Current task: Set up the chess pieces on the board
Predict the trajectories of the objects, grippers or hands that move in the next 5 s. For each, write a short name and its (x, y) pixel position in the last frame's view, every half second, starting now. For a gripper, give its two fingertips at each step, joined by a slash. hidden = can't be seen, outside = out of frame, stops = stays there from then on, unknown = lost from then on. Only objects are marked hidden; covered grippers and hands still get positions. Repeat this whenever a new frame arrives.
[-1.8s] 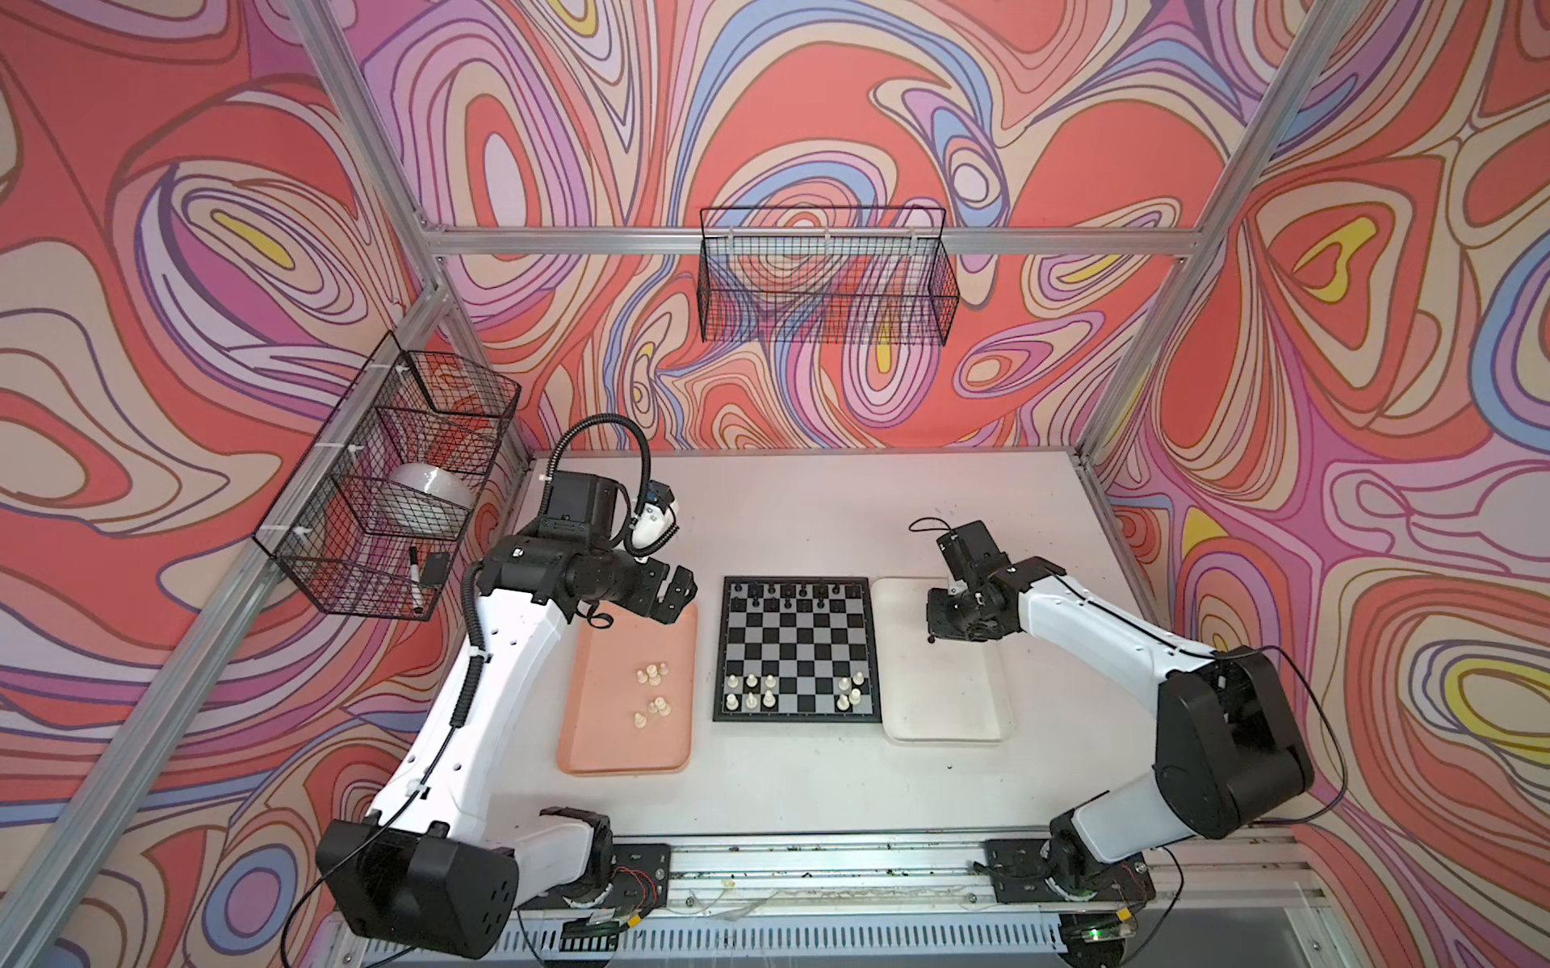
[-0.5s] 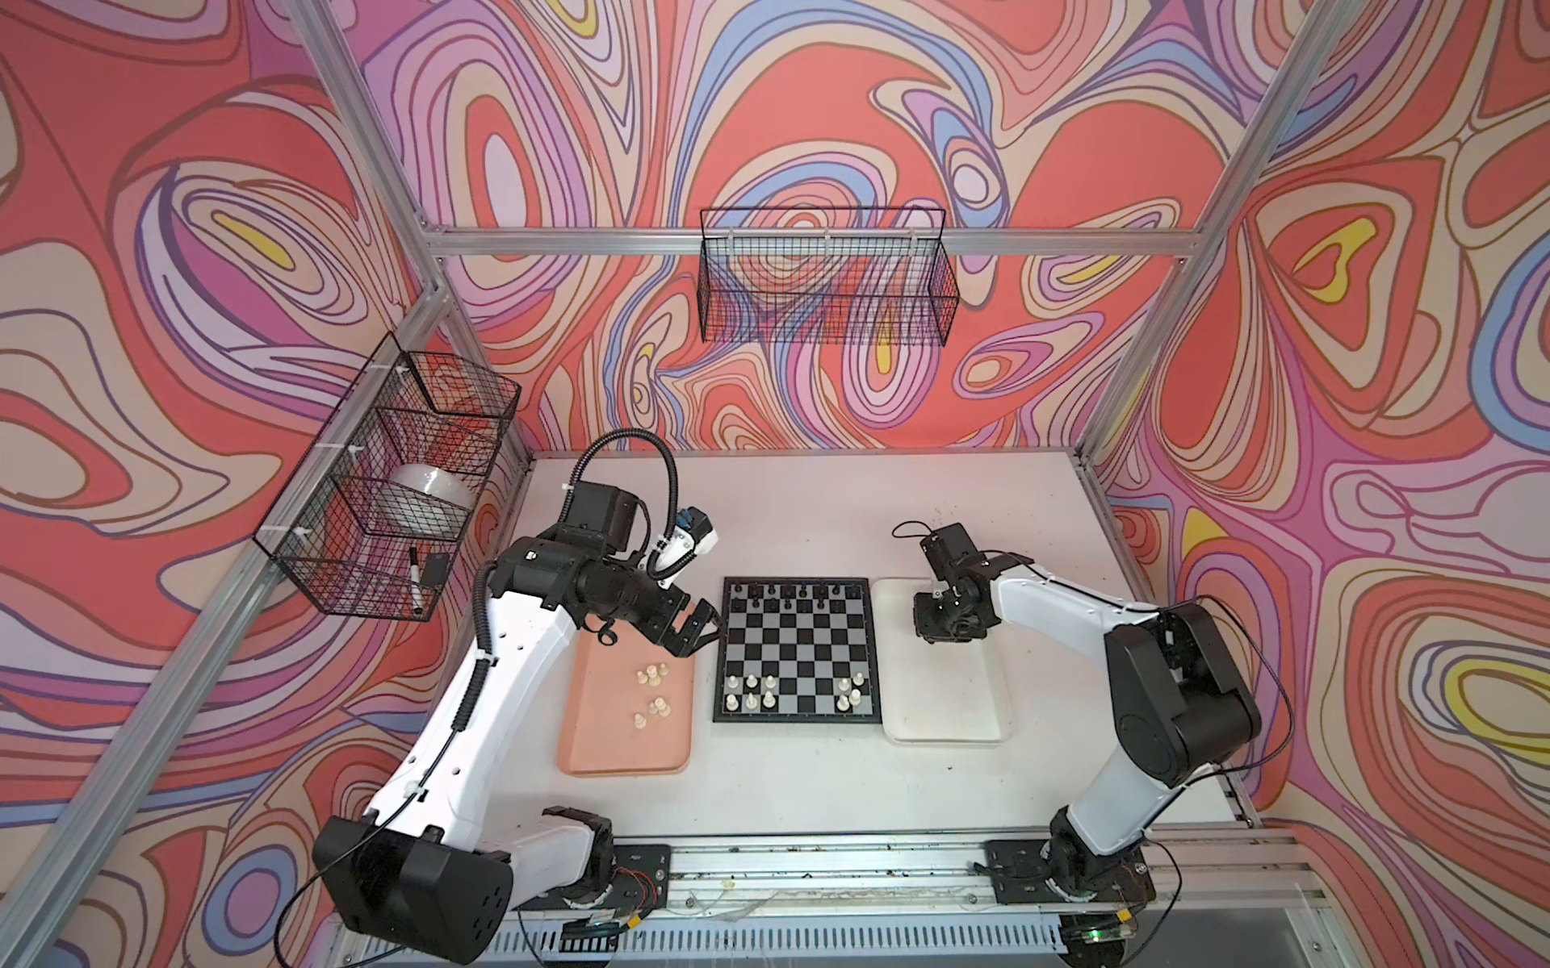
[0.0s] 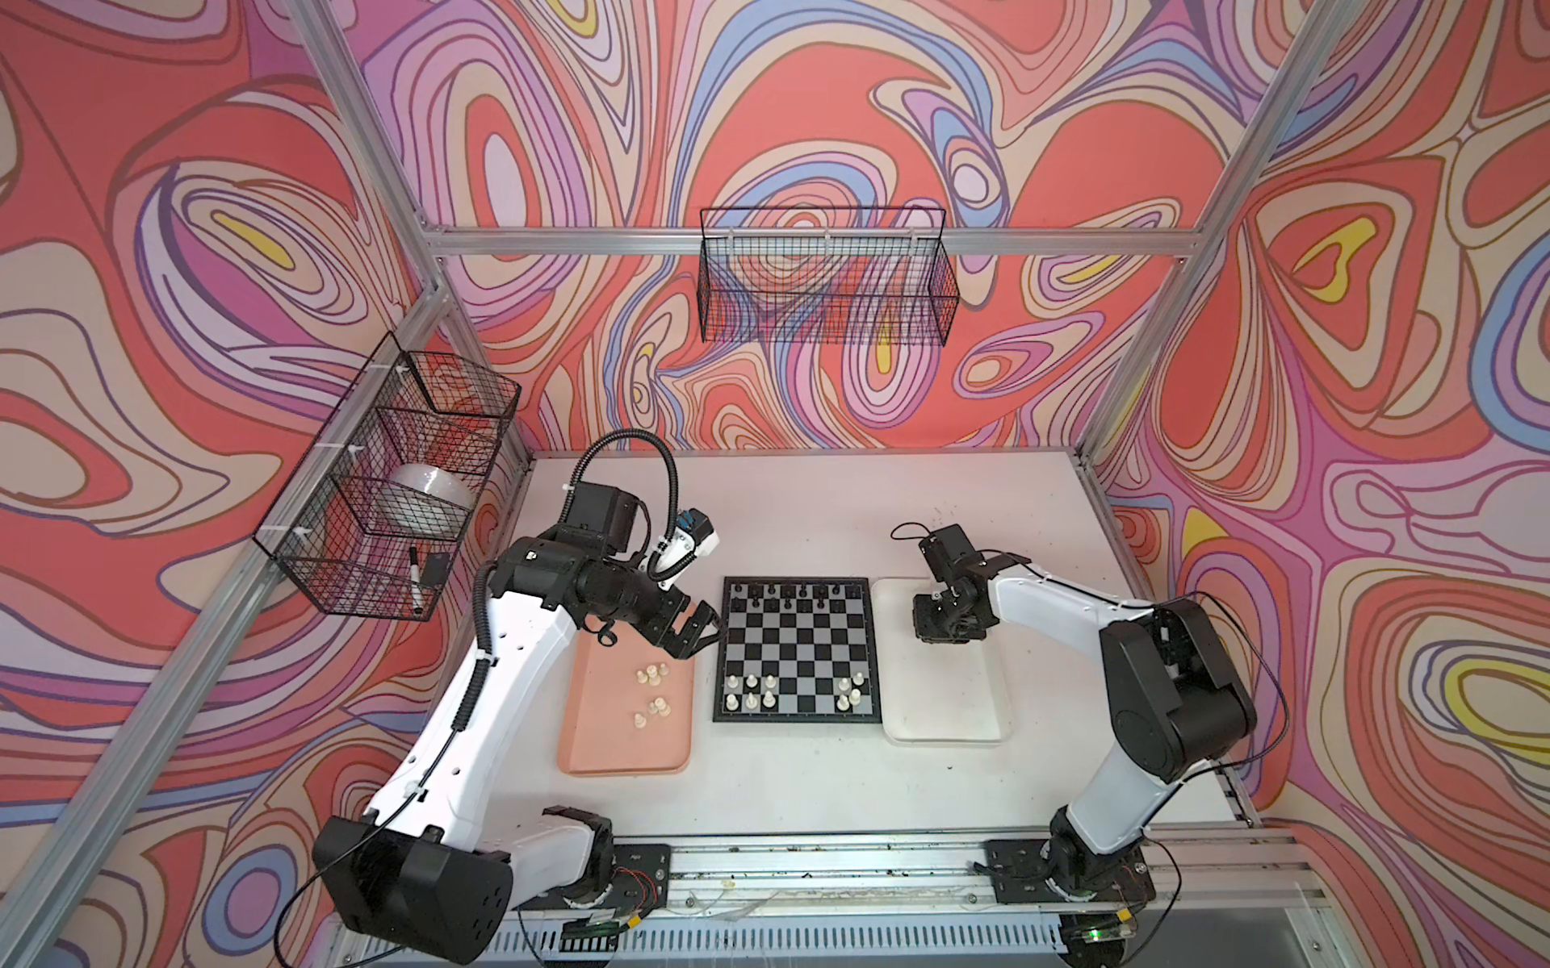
robot's right gripper: (927, 633)/(934, 633) (929, 633)/(932, 633) (931, 634)/(934, 634) (931, 623)/(934, 623) (932, 621)/(934, 621) (913, 597)/(916, 597) (868, 595)/(871, 594) (855, 599)/(857, 598) stops

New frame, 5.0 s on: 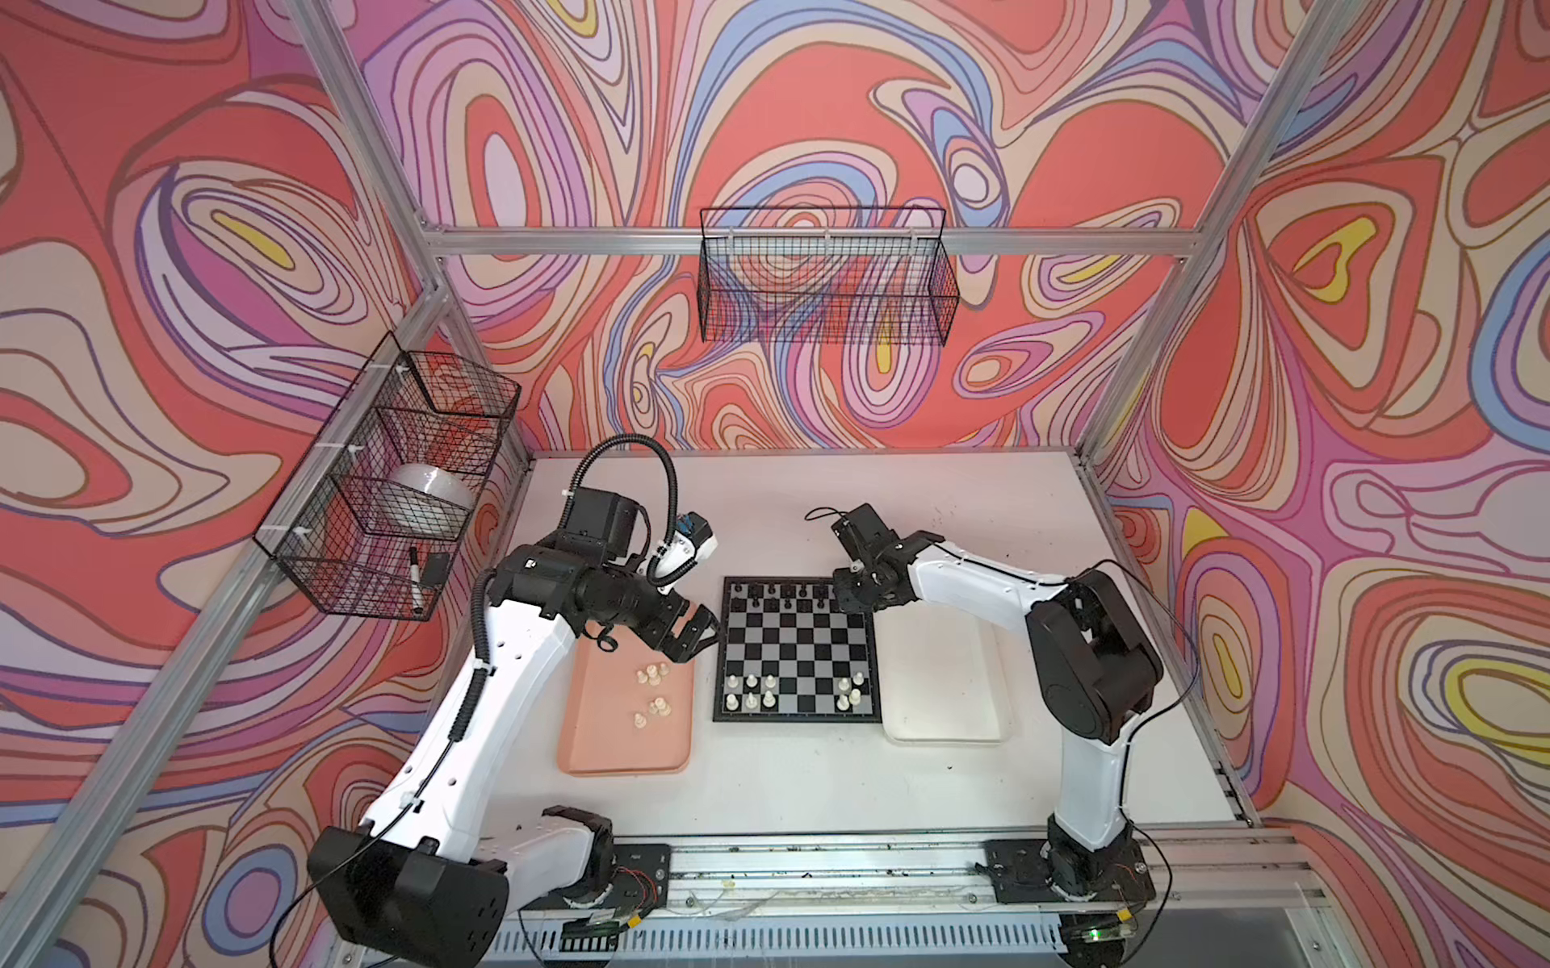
robot's right gripper: (850, 598)/(853, 597) (850, 600)/(854, 599) (848, 601)/(858, 600) (849, 590)/(861, 589) (863, 628)/(874, 627) (853, 678)/(863, 677) (854, 684)/(864, 683) stops

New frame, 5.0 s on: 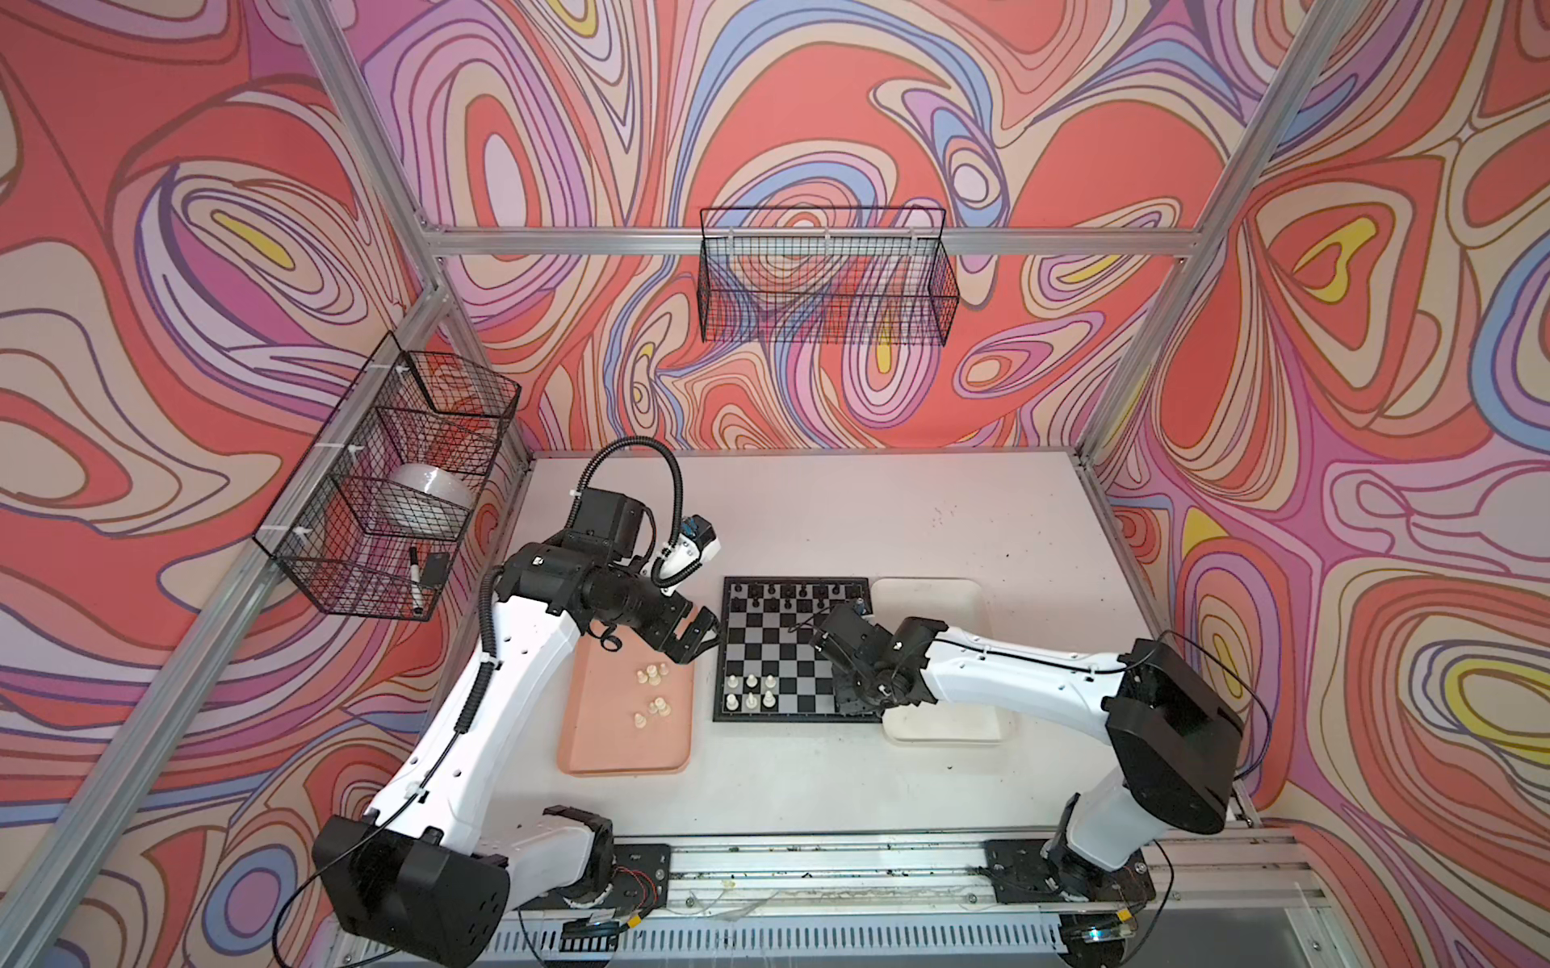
robot's left gripper: (675, 599)/(721, 637) (673, 599)/(719, 636) (610, 614)/(664, 636) (618, 635)/(650, 648) (631, 646)/(660, 659) (636, 655)/(659, 666) (639, 657)/(658, 667) stops
robot's right gripper: (854, 691)/(865, 689) (840, 668)/(853, 666) (832, 646)/(843, 644) stops

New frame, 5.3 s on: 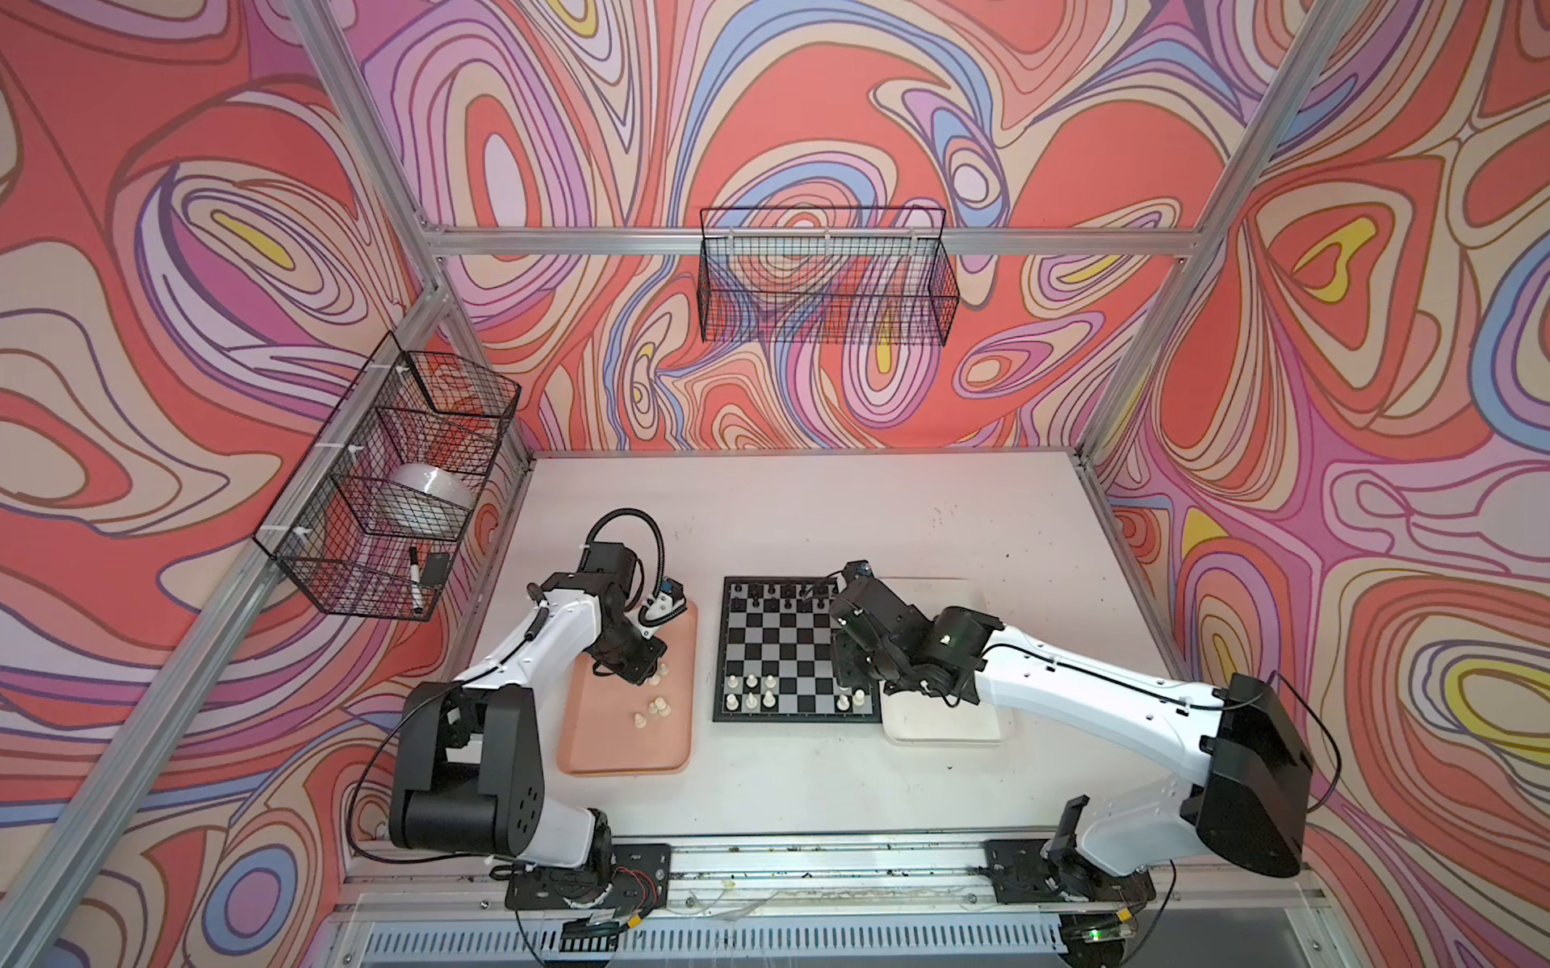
white chess piece: (651, 673) (654, 673) (649, 658) (666, 639) hidden hidden hidden hidden hidden hidden hidden
robot's left gripper: (645, 667)/(653, 672) (645, 665)/(651, 669) (638, 646)/(643, 650) (655, 624)/(659, 627) (695, 616)/(698, 619) (731, 632)/(734, 637) (776, 658)/(779, 662) (792, 669)/(794, 674) (800, 678)/(801, 682) stops
robot's right gripper: (837, 652)/(848, 650) (836, 653)/(847, 651) (835, 652)/(846, 650) (836, 651)/(847, 649) (864, 656)/(876, 655) (898, 654)/(910, 653) (931, 664)/(943, 664) stops

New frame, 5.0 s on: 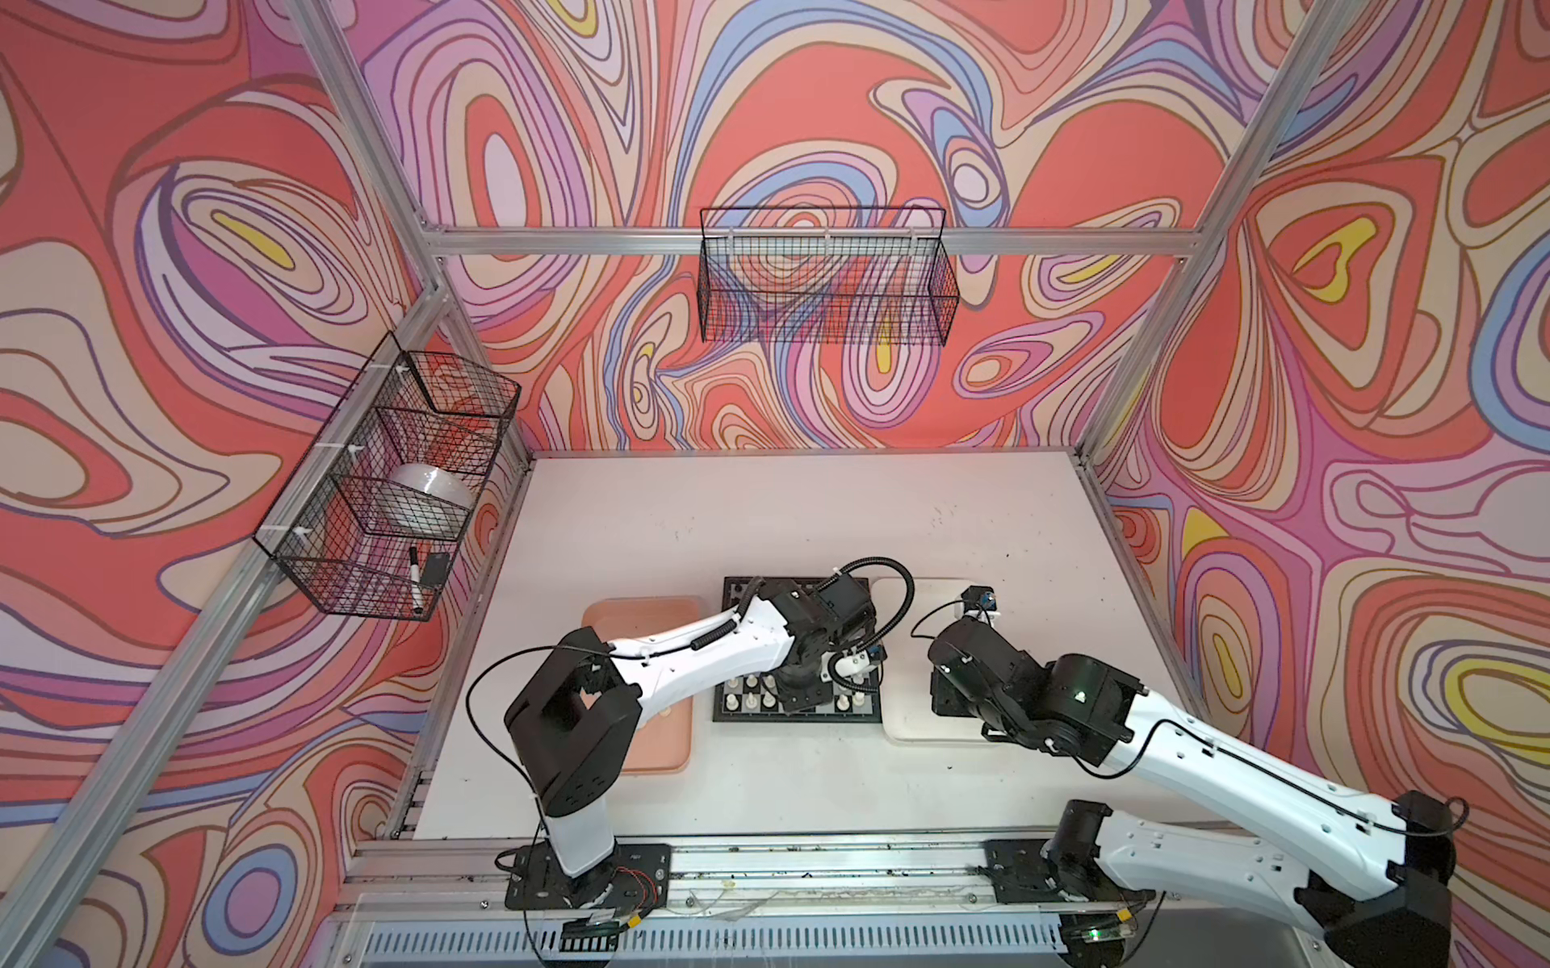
robot's left gripper: (801, 687)/(802, 691) (800, 689)/(802, 694) (802, 688)/(805, 701) (801, 687)/(806, 707) (801, 684)/(807, 709) (803, 663)/(810, 690) (740, 568)/(770, 610) (666, 614)/(699, 639) (656, 656)/(686, 692) (647, 679)/(671, 713) (646, 681)/(666, 712)
robot's right gripper: (939, 671)/(951, 672) (939, 671)/(951, 672) (939, 671)/(952, 671) (941, 670)/(953, 671) (946, 667)/(958, 668) (976, 646)/(992, 648) (933, 648)/(953, 648) (910, 656)/(928, 653) (913, 666)/(931, 664) (891, 699)/(906, 697) (870, 706)/(884, 703)

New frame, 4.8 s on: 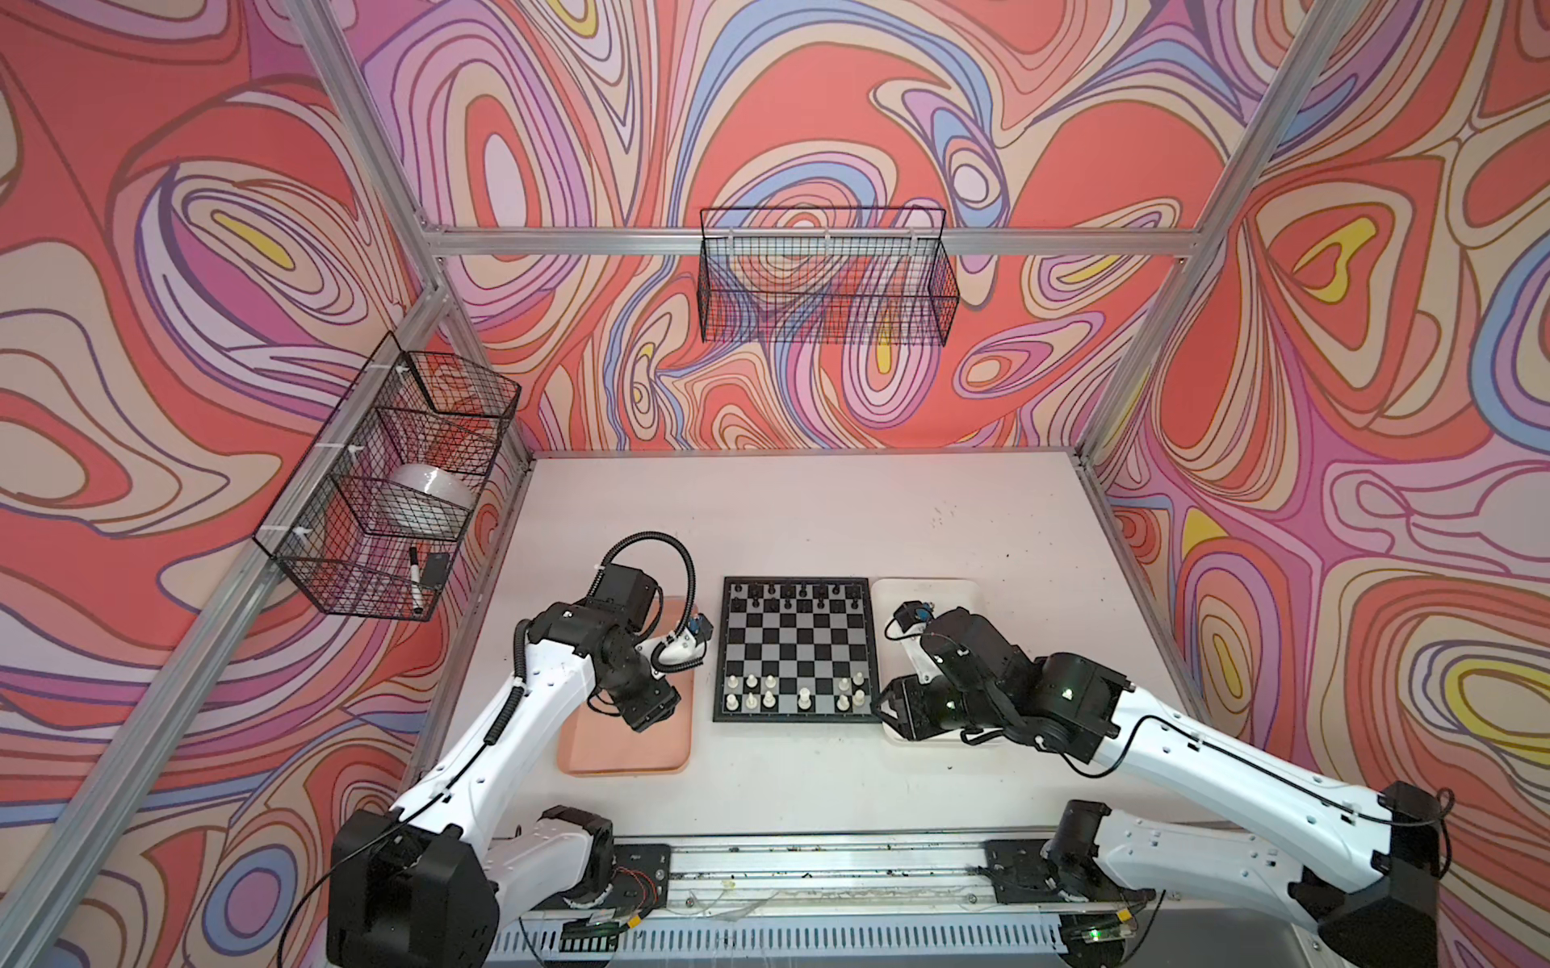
robot's left gripper: (646, 681)/(668, 713) (650, 684)/(666, 711) (654, 693)/(667, 714) (658, 696)/(668, 712) (658, 696)/(666, 710) (658, 698)/(666, 711) (660, 702)/(665, 710) (666, 688)/(670, 694) (699, 661)/(702, 667) (748, 653)/(750, 660) (772, 668)/(775, 675)

